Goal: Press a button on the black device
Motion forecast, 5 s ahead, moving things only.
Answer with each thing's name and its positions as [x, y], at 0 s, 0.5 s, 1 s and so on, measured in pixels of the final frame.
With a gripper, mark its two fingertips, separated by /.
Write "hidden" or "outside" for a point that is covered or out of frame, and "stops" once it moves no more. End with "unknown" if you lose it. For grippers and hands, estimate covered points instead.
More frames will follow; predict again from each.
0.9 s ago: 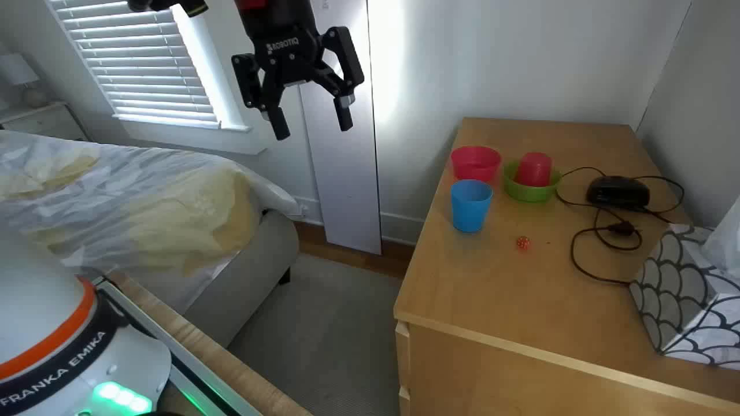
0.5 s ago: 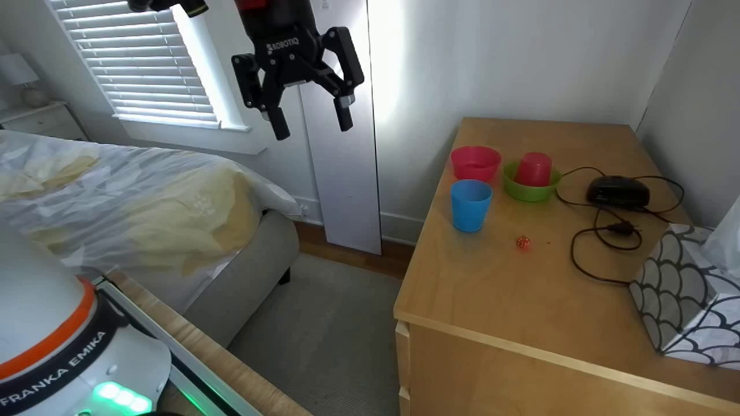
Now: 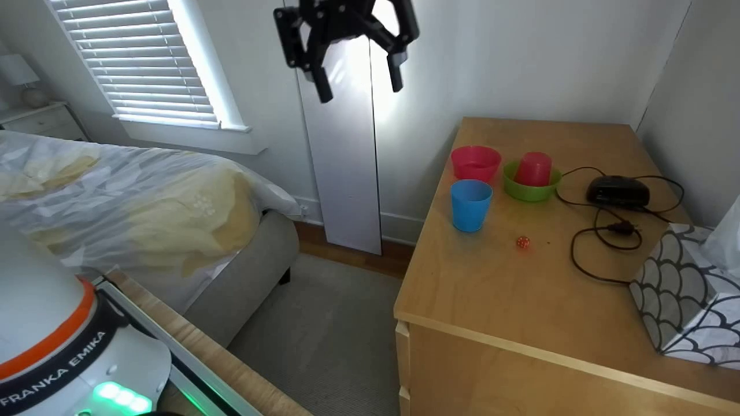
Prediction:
gripper: [395, 93]/[329, 104] [523, 34]/[446, 45] [607, 52]/[531, 59] [649, 77]/[571, 79] [631, 76]/[561, 79] [602, 120]/[563, 116] [600, 150]/[595, 148] [612, 166]/[611, 166] [618, 165]/[618, 165] [619, 165]/[619, 165] [626, 171]/[626, 171]

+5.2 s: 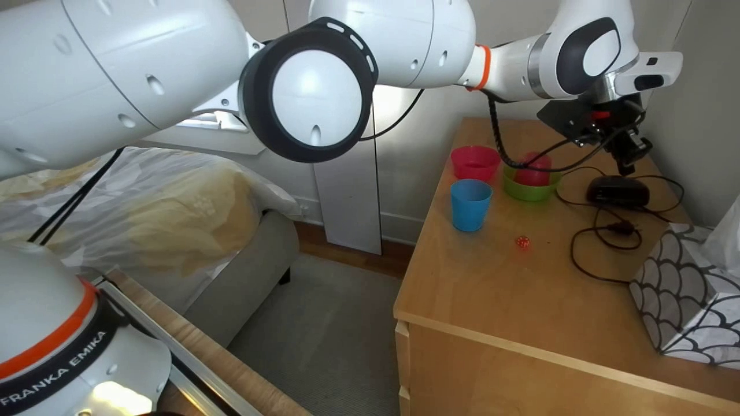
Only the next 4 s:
gripper: [629, 174]/[629, 174] [627, 179]/[627, 179] [625, 181]/[625, 181] [625, 181]/[625, 180] [625, 181]/[624, 181] [621, 183]/[621, 183] [626, 179]/[626, 179] [646, 157]/[646, 156] [634, 143]/[624, 140]

